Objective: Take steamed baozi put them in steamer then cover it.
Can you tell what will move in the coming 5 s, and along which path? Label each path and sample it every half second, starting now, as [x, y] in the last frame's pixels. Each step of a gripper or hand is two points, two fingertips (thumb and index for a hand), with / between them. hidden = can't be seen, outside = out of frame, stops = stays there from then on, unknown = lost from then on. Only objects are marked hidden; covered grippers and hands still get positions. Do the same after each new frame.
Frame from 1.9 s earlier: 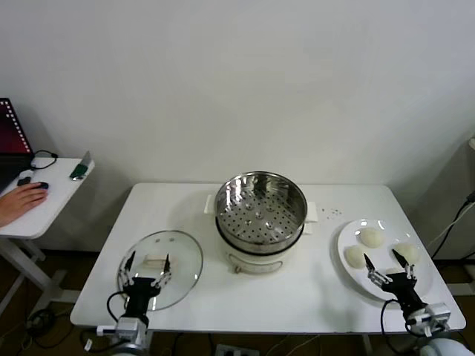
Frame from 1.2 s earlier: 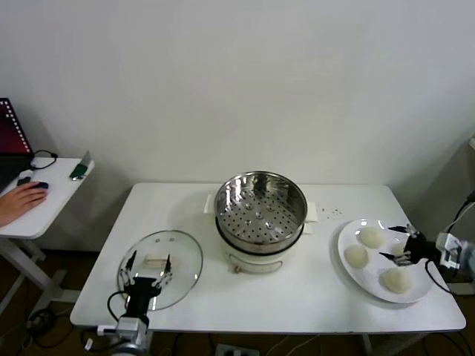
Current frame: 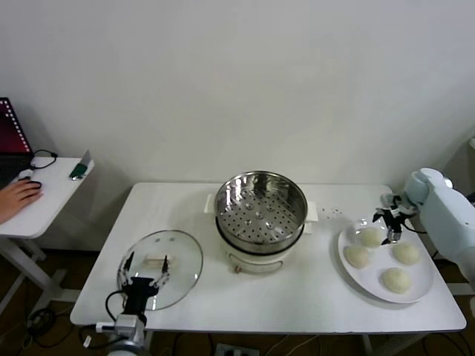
white baozi: [372, 237] [371, 237] [370, 237] [367, 219] [339, 180] [307, 169] [284, 184] [260, 200] stops
human hand: [15, 184]/[30, 179] [15, 184]/[30, 179] [15, 184]/[30, 179] [16, 184]/[32, 179] [17, 184]/[34, 179] [18, 184]/[35, 179] stops
robot's right gripper: [376, 224]/[385, 247] [371, 227]/[380, 249] [371, 229]/[379, 248] [367, 212]/[377, 230] [328, 160]/[344, 175] [270, 159]/[291, 166] [255, 182]/[276, 185] [252, 198]/[274, 199] [252, 190]/[278, 192] [286, 164]/[310, 178] [345, 201]/[358, 226]

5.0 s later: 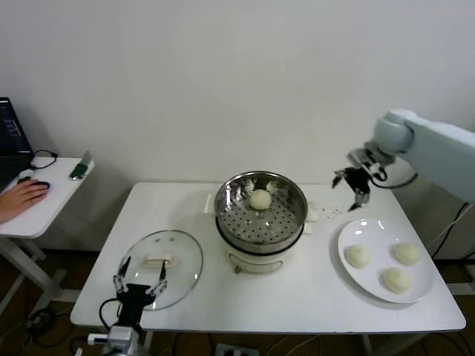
white baozi: [357, 257] [357, 257] [357, 257] [357, 257] [359, 248] [346, 196] [293, 176] [254, 191] [242, 214] stops
robot's right gripper: [345, 201]/[358, 226] [365, 240]/[373, 265] [360, 245]/[366, 269] [358, 248]/[363, 270] [361, 238]/[365, 259] [344, 178]/[348, 198] [283, 158]/[286, 179] [250, 189]/[254, 209] [243, 206]/[247, 227] [252, 198]/[258, 220] [310, 184]/[319, 208]

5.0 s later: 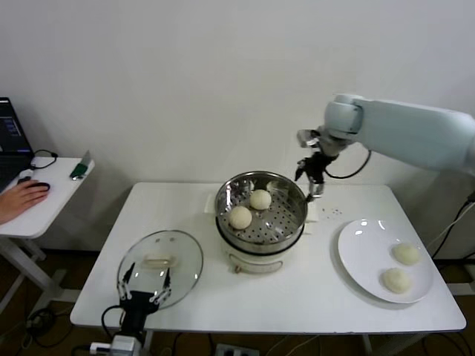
white baozi: [396, 280] [396, 280] [396, 280] [396, 280] [396, 280] [384, 261] [348, 212] [303, 213] [267, 217] [265, 230] [264, 233]
robot's left gripper: [134, 262]/[167, 268] [133, 265]/[166, 270] [135, 267]/[168, 272] [135, 269]/[167, 274] [136, 269]/[168, 274] [136, 269]/[169, 274] [133, 270]/[166, 275] [132, 270]/[165, 275] [130, 272]/[163, 277] stops
robot's right gripper: [310, 184]/[319, 208] [366, 227]/[378, 253] [390, 260]/[403, 287] [396, 268]/[409, 295] [395, 270]/[406, 293] [381, 250]/[395, 270] [336, 188]/[359, 201] [279, 185]/[303, 190] [257, 221]/[281, 221] [255, 234]/[279, 233] [254, 227]/[282, 226]

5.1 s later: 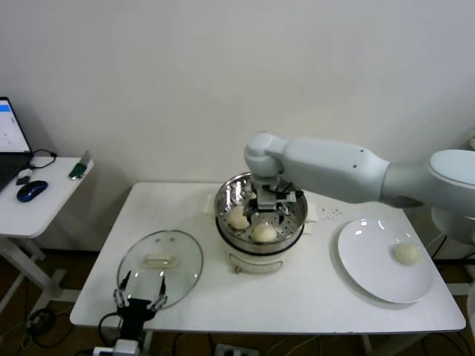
white baozi: [406, 253] [406, 253] [406, 253] [406, 253] [406, 253] [406, 253] [405, 253] [401, 242] [376, 219] [330, 202] [285, 185]
robot's left gripper: [130, 271]/[163, 276] [132, 269]/[165, 275] [133, 268]/[166, 274] [129, 274]/[162, 280] [126, 279]/[160, 284] [127, 280]/[160, 286] [127, 281]/[160, 286] [126, 280]/[159, 285] [135, 271]/[168, 277] [145, 266]/[177, 273] [147, 266]/[179, 274]
robot's right gripper: [254, 220]/[283, 221] [290, 182]/[314, 199] [362, 204]/[373, 229] [400, 228]/[409, 253] [408, 240]/[419, 264] [405, 242]/[416, 266] [404, 244]/[414, 266] [406, 241]/[415, 260] [373, 190]/[379, 208] [319, 156]/[323, 175] [288, 179]/[291, 197]

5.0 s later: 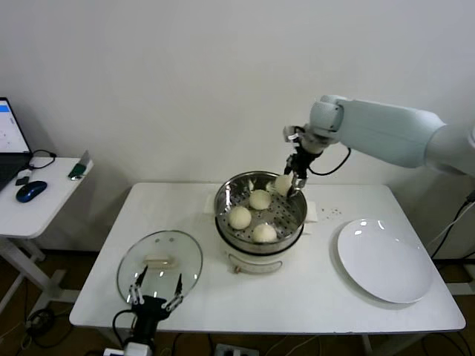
white baozi: [285, 185] [281, 208] [281, 213] stops
human hand: outside outside outside outside outside outside outside [28, 177]/[42, 185] [29, 179]/[44, 183] [24, 183]/[43, 181] [22, 185]/[43, 180]
robot's left gripper: [147, 266]/[179, 274] [147, 266]/[179, 273] [147, 266]/[179, 273] [145, 266]/[177, 274] [142, 261]/[175, 269] [139, 256]/[172, 263] [132, 250]/[165, 260] [140, 249]/[160, 267] [153, 247]/[159, 266] [157, 245]/[160, 263] [158, 236]/[160, 253]
robot's right gripper: [288, 179]/[291, 197] [284, 201]/[288, 219] [284, 200]/[289, 222] [289, 188]/[292, 210] [301, 168]/[298, 191] [330, 159]/[318, 181] [351, 166]/[330, 182] [383, 196]/[357, 202] [399, 224]/[372, 226] [408, 236]/[379, 237] [412, 245]/[383, 247]

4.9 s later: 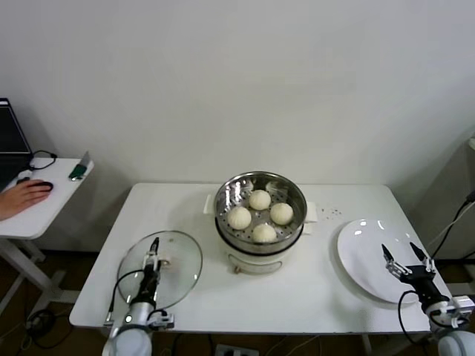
glass lid with white handle: [160, 270] [160, 268] [155, 265] [135, 248] [153, 219] [193, 202] [242, 198] [259, 205] [261, 207] stops
human hand: [22, 185]/[43, 180] [22, 184]/[42, 179] [21, 179]/[30, 187] outside outside outside outside outside outside outside outside
robot's left gripper: [158, 238]/[160, 254] [159, 238]/[161, 248] [158, 240]/[158, 241] [137, 223]/[138, 225] [134, 187]/[135, 189] [191, 167]/[191, 169] [241, 169]/[241, 171] [260, 174]/[260, 176] [264, 176]/[264, 178] [263, 178]/[263, 180] [263, 180]/[263, 182]
robot's right gripper: [412, 244]/[383, 245] [409, 250]/[380, 252] [407, 250]/[378, 253] [405, 244]/[376, 248] [395, 237]/[368, 242] [394, 235]/[367, 240] [400, 236]/[372, 242] [402, 239]/[375, 244] stops

